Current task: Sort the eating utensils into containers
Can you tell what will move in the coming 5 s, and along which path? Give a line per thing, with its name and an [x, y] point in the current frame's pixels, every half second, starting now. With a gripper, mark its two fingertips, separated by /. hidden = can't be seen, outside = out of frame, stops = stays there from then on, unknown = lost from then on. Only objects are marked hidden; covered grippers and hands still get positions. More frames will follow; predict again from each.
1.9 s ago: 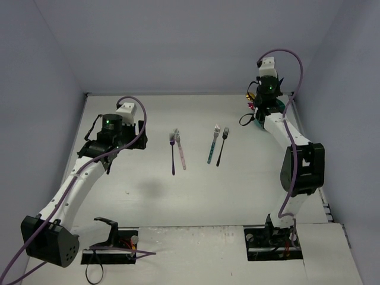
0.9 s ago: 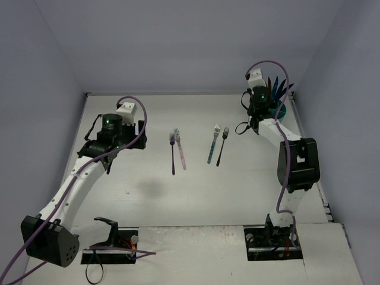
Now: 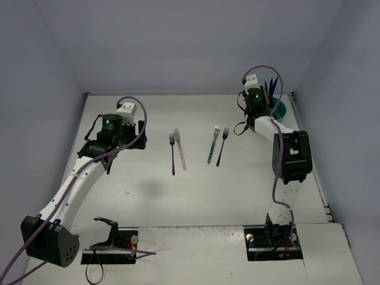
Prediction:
teal-handled fork: [213, 144] [213, 144] [213, 144] [213, 144] [213, 144] [212, 143] [220, 131] [272, 76] [286, 87] [288, 87] [284, 92]
robot's right gripper: [258, 101]/[262, 100] [252, 93]/[261, 92] [241, 98]/[253, 98] [214, 133]/[226, 135] [211, 139]/[219, 141] [211, 141]/[214, 142] [210, 136]/[211, 136] [275, 75]/[276, 75] [290, 89]/[291, 89] [288, 85]/[289, 85] [284, 92]/[284, 92]

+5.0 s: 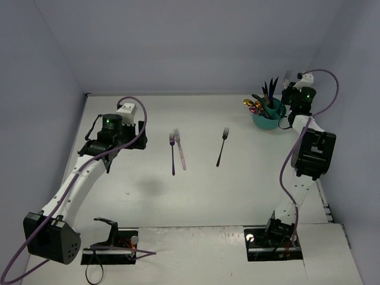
teal-handled fork: [284, 92] [282, 100] [283, 102] hidden [284, 101] stops
pink-handled fork: [180, 148] [180, 148] [180, 148] [180, 148] [180, 148] [180, 148] [180, 148] [190, 137] [225, 96] [298, 76] [290, 87]
robot's left gripper: [131, 137]/[146, 139] [131, 137]/[146, 138] [131, 137]/[146, 138] [129, 135]/[144, 136] [124, 134]/[139, 135] stops
robot's right gripper: [284, 92]/[285, 92] [280, 101]/[281, 101] [279, 101]/[284, 102] [263, 89]/[274, 90] [197, 135]/[209, 133] [185, 153]/[195, 151] [179, 153]/[187, 151] [182, 149]/[183, 149] [206, 115]/[207, 115] [304, 81]/[304, 81] [289, 91]/[290, 91]

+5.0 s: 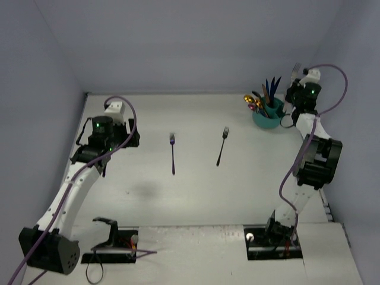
pink-handled fork: [290, 87] [286, 93] [285, 98] [286, 104] [286, 107] [286, 109] [286, 109] [286, 109] [286, 109] hidden hidden
black fork: [223, 145] [223, 145] [223, 145] [223, 145] [223, 145] [223, 145] [223, 145] [221, 145] [223, 140] [270, 113] [294, 102]
dark blue spoon: [261, 102] [261, 102] [261, 101] [262, 99] [263, 98] stops
robot's right gripper: [289, 91]/[290, 91] [285, 93]/[286, 93] [280, 105]/[281, 105] [282, 101]/[287, 102] [254, 100]/[266, 103] [226, 138]/[237, 140] [222, 148]/[226, 149] [219, 146]/[222, 147] [222, 143]/[222, 143] [266, 112]/[266, 112] [294, 105]/[294, 105]

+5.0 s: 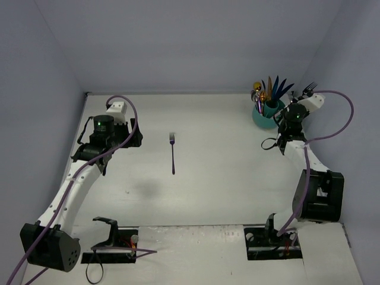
black fork: [294, 102] [292, 97] [287, 99] [285, 102] [284, 103] [284, 104] hidden [286, 105] stops
robot's left gripper: [126, 136]/[141, 136] [126, 137]/[141, 137] [127, 137]/[142, 137] [127, 137]/[142, 137] [127, 137]/[142, 137] [127, 137]/[142, 137] [127, 137]/[142, 137] [128, 138]/[142, 137] [158, 152]/[172, 152] [169, 152]/[177, 152] [169, 151]/[174, 152]
robot's right gripper: [294, 105]/[294, 105] [291, 100]/[291, 100] [286, 101]/[286, 101] [283, 104]/[283, 104] [282, 106]/[284, 107] [280, 107]/[284, 110] [267, 96]/[279, 101] [222, 127]/[235, 128] [231, 145]/[245, 147] [232, 154]/[245, 156] [232, 155]/[245, 157]

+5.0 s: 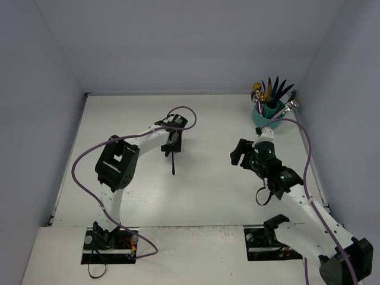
purple fork: [173, 152] [172, 153] [191, 142] [210, 150] [216, 151] [227, 147] [253, 128] [269, 116] [277, 109] [285, 103] [287, 103]
robot's left gripper: [170, 151]/[174, 152] [173, 151]/[173, 151] [192, 140]/[192, 140] [211, 149]/[211, 149] [220, 153]/[220, 153] [221, 153]/[221, 153] [203, 140]/[216, 150] [130, 122]/[146, 121] [123, 129]/[138, 129] [120, 129]/[136, 128] [119, 129]/[135, 128]
robot's right gripper: [232, 155]/[245, 157] [233, 155]/[247, 157] [232, 145]/[245, 145] [229, 141]/[241, 139] [228, 138]/[237, 138] [230, 140]/[230, 140] [243, 132]/[243, 132] [293, 102]/[293, 102] [310, 90]/[310, 90] [302, 90]/[302, 90] [289, 97]/[289, 97]

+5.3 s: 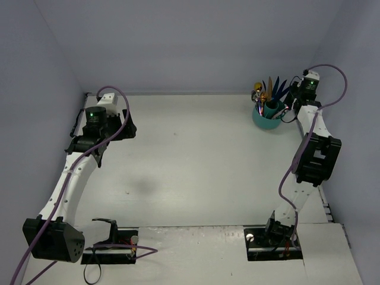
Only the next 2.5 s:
robot's left gripper: [119, 129]/[135, 128] [118, 129]/[134, 128] [109, 130]/[126, 128] [90, 145]/[110, 144] [90, 154]/[110, 152] [92, 156]/[111, 154]
robot's right gripper: [286, 100]/[289, 101] [291, 94]/[300, 97] [309, 96]/[330, 104] [302, 139]/[330, 148] [297, 150]/[324, 158] [298, 150]/[325, 158]

